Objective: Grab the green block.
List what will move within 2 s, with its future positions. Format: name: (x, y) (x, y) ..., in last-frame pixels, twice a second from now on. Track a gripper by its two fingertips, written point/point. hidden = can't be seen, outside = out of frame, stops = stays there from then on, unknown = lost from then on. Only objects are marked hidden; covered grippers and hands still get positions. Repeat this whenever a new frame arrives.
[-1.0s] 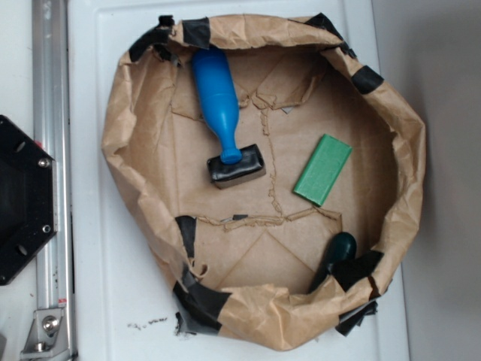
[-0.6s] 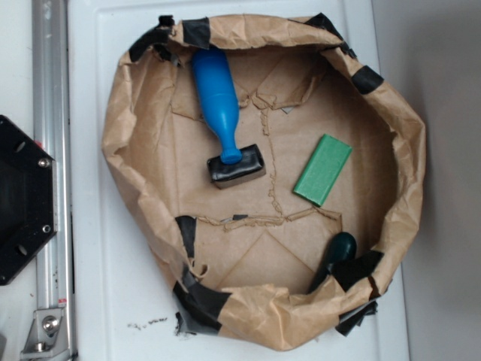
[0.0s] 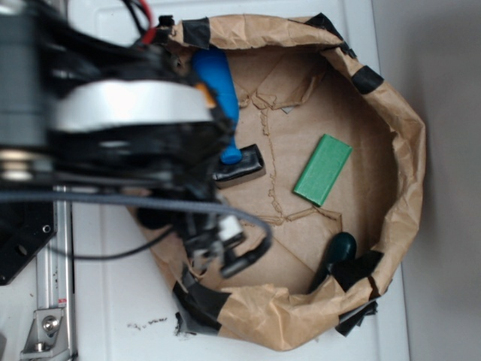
green block: (322, 170) (322, 170) (322, 170) (303, 167) (284, 164)
robot gripper: (147, 154)/(195, 188) (236, 154)/(282, 182) (301, 158)/(342, 180) (295, 151)/(326, 176) (290, 144)/(310, 172)

